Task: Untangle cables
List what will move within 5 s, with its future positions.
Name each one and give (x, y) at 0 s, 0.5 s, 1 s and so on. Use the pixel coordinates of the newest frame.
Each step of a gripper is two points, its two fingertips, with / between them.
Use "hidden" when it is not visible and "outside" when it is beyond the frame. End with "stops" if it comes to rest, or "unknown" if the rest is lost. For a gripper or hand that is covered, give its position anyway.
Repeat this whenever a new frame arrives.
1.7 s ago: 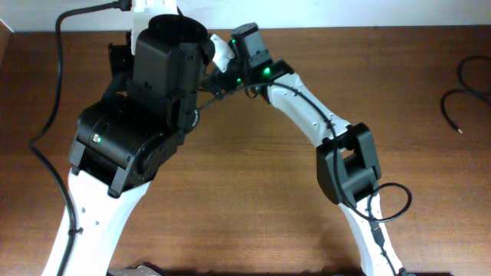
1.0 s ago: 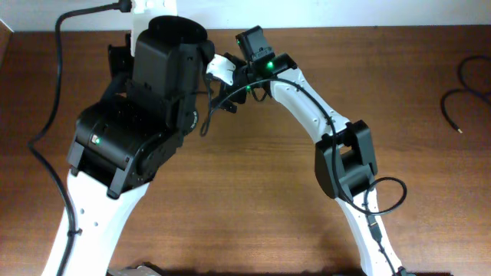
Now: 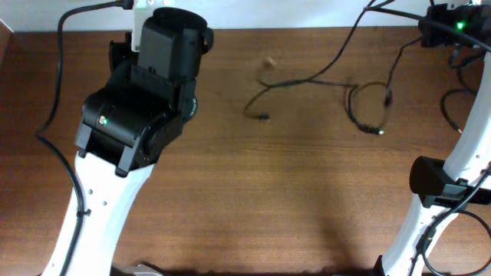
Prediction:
black cable with silver plugs: (357, 61) (368, 51) (372, 48) (372, 48) (370, 48) (368, 49) (365, 51) (365, 51) (368, 32) (418, 33) (421, 45)
black looped cable: (334, 101) (343, 94) (347, 90) (347, 90) (347, 90) (347, 90) (347, 90) (341, 90) (215, 73) (194, 90) (189, 93)
robot's left gripper: (136, 37)/(140, 37) (206, 37)/(209, 38) (330, 75)/(338, 77) (322, 71)/(327, 70) (327, 66)/(336, 61) (328, 64)/(339, 60) (321, 63)/(331, 59) (324, 67)/(324, 67) (169, 29)/(169, 29) (160, 28)/(160, 28) (163, 32)/(163, 32)
robot's right gripper: (421, 24)/(421, 24) (394, 21)/(394, 21) (394, 23)/(394, 23) (393, 27)/(393, 27) (393, 28)/(393, 28) (387, 29)/(387, 29) (383, 32)/(383, 32) (383, 33)/(383, 33) (489, 14)/(489, 14) outside (455, 24)/(455, 24)

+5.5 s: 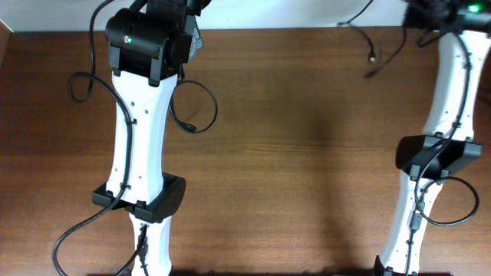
black cable with silver plugs: (387, 44) (399, 67) (400, 71) stops
black looped cable: (190, 96) (193, 94) (199, 90) (308, 120) (315, 127) (315, 132) (327, 134) (351, 116) (376, 98) (433, 136) (431, 132)
robot's left gripper: (164, 33)/(164, 33) (164, 33)/(164, 33) (185, 22)/(185, 22) (365, 104)/(365, 104) (234, 9)/(284, 11) (182, 9)/(231, 5) (181, 14)/(230, 10) (179, 19)/(228, 17) stops
robot's right gripper: (413, 11)/(413, 11) (448, 55)/(448, 55) (433, 7)/(471, 17) outside (408, 20)/(448, 20) (301, 166)/(321, 153) (304, 138)/(331, 128) (337, 155)/(347, 154) (468, 107)/(468, 107) outside outside

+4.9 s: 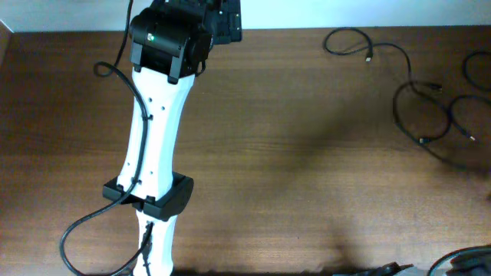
black cable with silver plugs: (400, 73) (400, 73) (400, 73) (400, 73) (400, 73) (404, 91) (406, 104) stops
black looped cable: (430, 130) (437, 136) (433, 132) (433, 132) (434, 133) (452, 141) (467, 157) (471, 176) (475, 189) stops
robot's right gripper: outside outside outside (354, 107)/(388, 95) (381, 116)/(413, 119) (427, 94)/(427, 94) (390, 114)/(390, 114) outside outside outside (414, 107)/(451, 104)

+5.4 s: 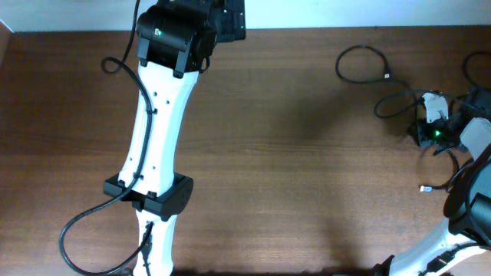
black cable with silver plugs: (404, 107) (434, 74) (415, 86) stops
black looped cable: (474, 188) (467, 172) (462, 172) stops
robot's left gripper: (185, 18)/(232, 15) (184, 20)/(232, 17) (184, 19)/(232, 17) (184, 20)/(232, 17) (184, 20)/(232, 17) (184, 20)/(232, 17) (184, 20)/(232, 18) (184, 20)/(232, 18) (116, 24)/(175, 6) (96, 147)/(137, 128) (123, 161)/(163, 155)
robot's right gripper: (408, 130)/(417, 128) (449, 31)/(449, 31) (422, 46)/(461, 53) (419, 44)/(464, 41) (389, 27)/(437, 10) (360, 152)/(411, 136) (349, 171)/(391, 160) (354, 170)/(397, 161) stops

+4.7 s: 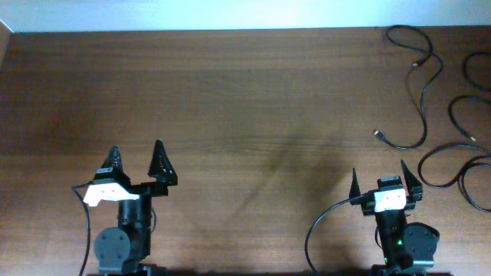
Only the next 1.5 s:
robot's left gripper: (115, 146)/(156, 139) (127, 166)/(167, 161) (129, 170)/(170, 166) (129, 170)/(170, 166)

